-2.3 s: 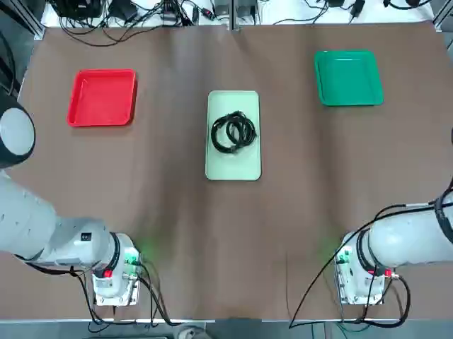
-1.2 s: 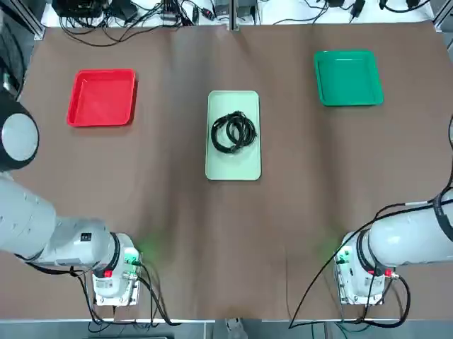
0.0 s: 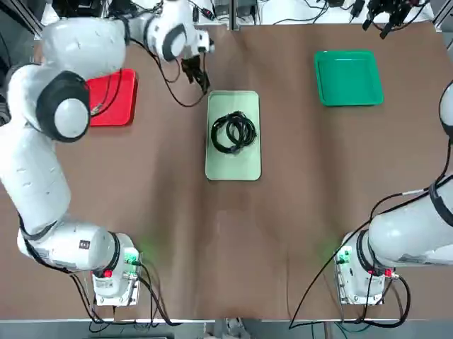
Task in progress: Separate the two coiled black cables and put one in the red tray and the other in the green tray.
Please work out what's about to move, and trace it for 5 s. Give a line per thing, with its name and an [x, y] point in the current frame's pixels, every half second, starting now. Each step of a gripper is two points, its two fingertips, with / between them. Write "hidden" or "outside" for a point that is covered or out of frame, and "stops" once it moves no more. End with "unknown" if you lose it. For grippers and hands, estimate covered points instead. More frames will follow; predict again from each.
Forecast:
large coiled black cable: [233, 132] [233, 132] [233, 132] [233, 129] [234, 125] [234, 116] [235, 103] [239, 82] [243, 68] [248, 66] [251, 63]
small coiled black cable: [241, 131] [241, 131] [241, 130] [241, 126] [242, 122] [243, 113] [245, 99] [250, 78] [255, 63] [261, 61] [264, 59]
left gripper: [205, 93]/[209, 88] [213, 107]/[218, 103] [219, 120]/[225, 116] [218, 124]/[223, 120] [218, 124]/[222, 121] [219, 111]/[224, 107] [220, 95]/[226, 91] [222, 76]/[228, 70] [224, 63]/[230, 56] [228, 62]/[235, 55] [232, 60]/[237, 54]
right gripper: [365, 29]/[383, 38] [355, 38]/[372, 49] [346, 45]/[360, 59] [337, 49]/[348, 66] [328, 52]/[337, 72] [320, 53]/[326, 75] [311, 54]/[314, 77] [300, 54]/[300, 76] [288, 52]/[287, 74] [277, 53]/[277, 75] [276, 54]/[275, 77]

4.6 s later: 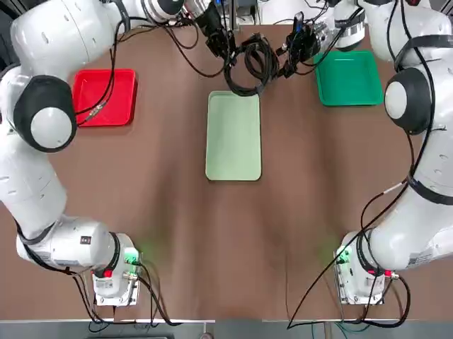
large coiled black cable: [249, 66] [251, 63] [252, 63] [252, 60] [252, 61] [231, 67] [188, 63] [140, 67] [110, 78] [102, 90] [103, 95]
small coiled black cable: [262, 61] [264, 59] [265, 58] [267, 54] [292, 52] [318, 62] [341, 68] [349, 69] [353, 68] [352, 73] [351, 76]
left gripper: [229, 62]/[236, 55] [232, 60]/[238, 54] [234, 60]/[239, 54] [234, 59]/[240, 52] [232, 55]/[238, 49] [214, 56]/[219, 50] [171, 52]/[177, 47] [123, 58]/[128, 53] [93, 69]/[98, 64] [86, 80]/[91, 75] [81, 71]/[91, 68]
right gripper: [275, 54]/[275, 76] [276, 54]/[275, 78] [276, 55]/[276, 66] [279, 52]/[280, 62] [305, 43]/[308, 50] [331, 47]/[334, 52] [350, 51]/[354, 56] [355, 53]/[360, 58] [357, 53]/[365, 60] [360, 51]/[374, 55] outside

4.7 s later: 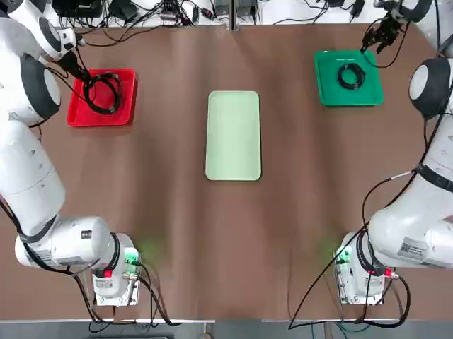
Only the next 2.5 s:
left gripper: [86, 83]/[91, 78] [78, 63]/[91, 61] [70, 43]/[91, 44] [75, 28]/[93, 27] outside outside

